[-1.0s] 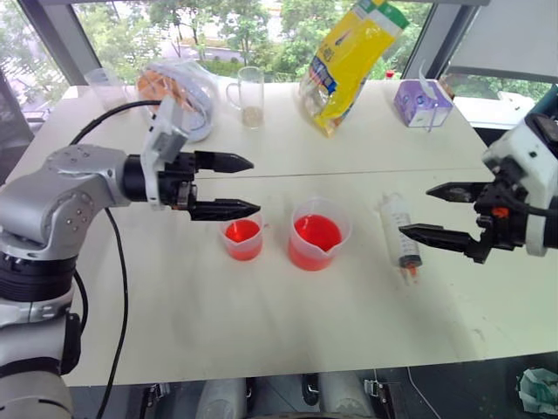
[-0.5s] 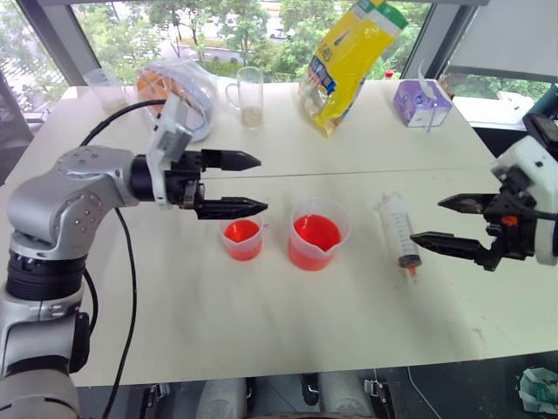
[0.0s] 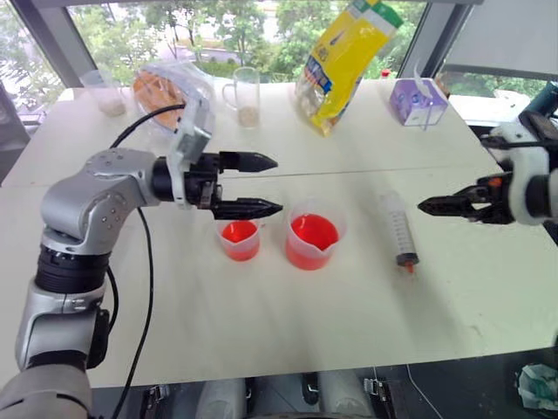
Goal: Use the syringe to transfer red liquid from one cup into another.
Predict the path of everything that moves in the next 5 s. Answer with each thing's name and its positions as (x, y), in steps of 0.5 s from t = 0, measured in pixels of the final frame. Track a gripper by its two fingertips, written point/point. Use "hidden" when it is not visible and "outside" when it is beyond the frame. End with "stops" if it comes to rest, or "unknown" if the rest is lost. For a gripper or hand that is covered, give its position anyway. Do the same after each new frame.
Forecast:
clear plastic syringe: (401, 233) (401, 233) (406, 234) (389, 152) (336, 147) (315, 195) (310, 199) (311, 199) (316, 189) (318, 186) (319, 172)
left gripper: (278, 164)/(283, 207) (275, 169)/(283, 213) (273, 173)/(282, 216) (282, 157)/(289, 202) (289, 150)/(290, 193) (304, 141)/(307, 184) (314, 141)/(320, 181) (316, 158)/(317, 163) (322, 142)/(324, 148) (323, 134)/(325, 140) (297, 117)/(304, 149)
right gripper: (417, 206)/(429, 203) (388, 226)/(396, 219) (385, 230)/(394, 223) (369, 157)/(389, 137) (312, 155)/(340, 134) (297, 200)/(319, 184) (293, 205)/(315, 188) (295, 205)/(316, 188) (300, 200)/(322, 183) (301, 199)/(322, 183) (300, 188)/(324, 170)

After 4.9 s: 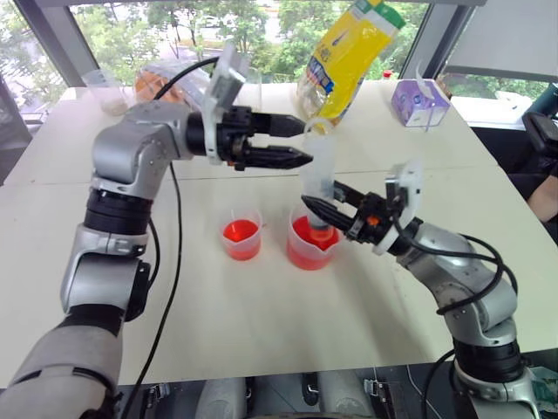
clear plastic syringe: (319, 182) (321, 133) (236, 114) (234, 170) (233, 171) (232, 174) (233, 178) (234, 164) (283, 116) (387, 136) (411, 212)
left gripper: (308, 127)/(314, 158) (255, 78)/(263, 113) (181, 2)/(194, 20) (213, 46)/(224, 81) (225, 86)/(231, 103) (232, 117)/(235, 123) (233, 130)/(236, 136) (240, 123)/(252, 157) (237, 114)/(249, 153) (248, 133)/(258, 171) (261, 150)/(269, 191)
right gripper: (301, 196)/(323, 179) (297, 153)/(324, 133) (217, 140)/(242, 120) (219, 189)/(238, 170) (218, 190)/(237, 171) (217, 191)/(237, 172) (216, 190)/(236, 171) (218, 174)/(238, 152) (263, 122)/(289, 103) (367, 136)/(385, 128) (393, 206)/(405, 200)

